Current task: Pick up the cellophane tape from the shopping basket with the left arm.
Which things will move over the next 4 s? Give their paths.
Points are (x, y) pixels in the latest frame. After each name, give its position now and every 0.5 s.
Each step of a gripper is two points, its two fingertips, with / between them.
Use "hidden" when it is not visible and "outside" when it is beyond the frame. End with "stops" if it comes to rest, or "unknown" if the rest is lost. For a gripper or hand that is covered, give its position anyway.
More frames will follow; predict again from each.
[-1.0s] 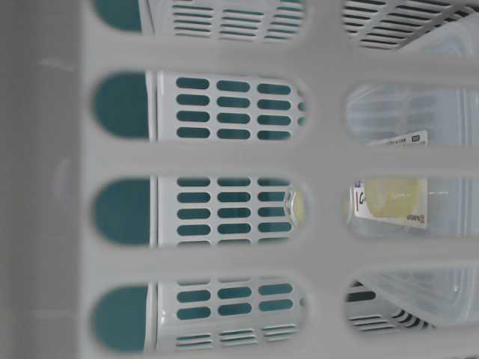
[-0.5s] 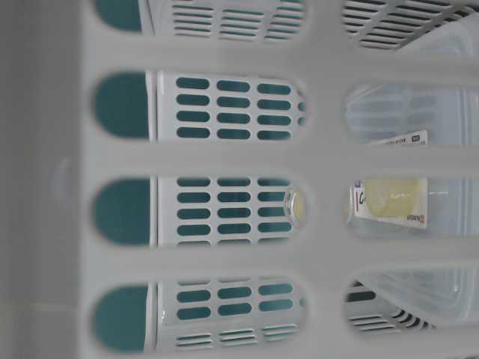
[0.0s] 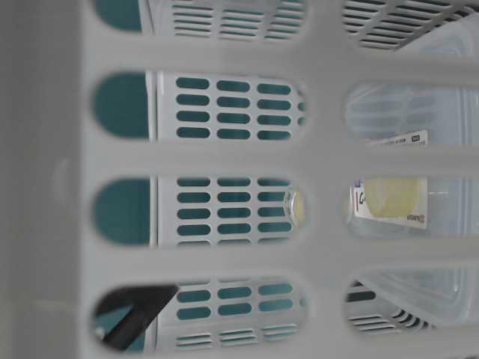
yellowish cellophane tape roll: (391, 191) (391, 191) (391, 191) (380, 191) (352, 192) (279, 188) (94, 171) stops
black robot gripper: (178, 287)/(168, 262) (265, 246)/(250, 224) (352, 205)/(332, 186) (390, 183)/(369, 168) (359, 187)/(342, 176) (335, 190)/(322, 182) outside outside outside

